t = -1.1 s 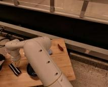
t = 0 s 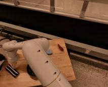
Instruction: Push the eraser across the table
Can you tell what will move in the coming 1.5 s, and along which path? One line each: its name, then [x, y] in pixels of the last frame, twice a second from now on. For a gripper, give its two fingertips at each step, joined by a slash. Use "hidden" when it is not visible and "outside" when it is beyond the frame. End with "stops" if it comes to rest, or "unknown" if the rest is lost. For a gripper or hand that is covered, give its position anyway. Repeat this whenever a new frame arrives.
black eraser with white stripes: [12, 71] [11, 72] [9, 72] [9, 73]
robot's right gripper: [14, 69]/[15, 68] [12, 70]/[13, 69] [12, 70]/[13, 70] [11, 70]/[12, 70]

